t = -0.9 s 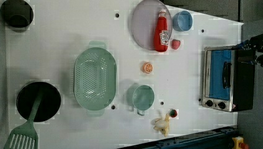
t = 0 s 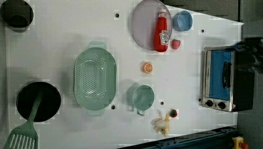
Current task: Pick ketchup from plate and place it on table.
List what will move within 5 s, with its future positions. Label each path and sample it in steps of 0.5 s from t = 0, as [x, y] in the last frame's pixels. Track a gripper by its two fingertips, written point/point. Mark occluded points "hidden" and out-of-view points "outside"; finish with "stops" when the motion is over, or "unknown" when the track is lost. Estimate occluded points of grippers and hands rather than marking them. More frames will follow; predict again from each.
red ketchup bottle: [161, 33] [161, 33] [161, 33] [161, 33] [161, 33] [161, 31] [167, 34] [192, 32] [200, 39] [191, 56] [183, 72]
robot gripper: [225, 50]/[229, 67] [207, 41]/[209, 58] [190, 31]/[189, 48] [173, 23]/[170, 39] [162, 25]/[161, 34] [160, 26]/[159, 32] [164, 29]/[162, 35] [187, 27]/[185, 33] [194, 35]/[193, 40] [186, 51]/[185, 57] [179, 68]/[178, 73]

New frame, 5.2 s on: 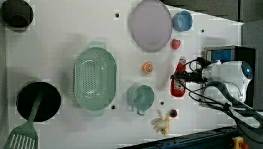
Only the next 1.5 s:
red ketchup bottle: [179, 79] [177, 79] [175, 80] [173, 80]
robot gripper: [175, 74]/[175, 80] [193, 60]/[195, 69] [211, 45]/[214, 58] [226, 32]/[232, 49]

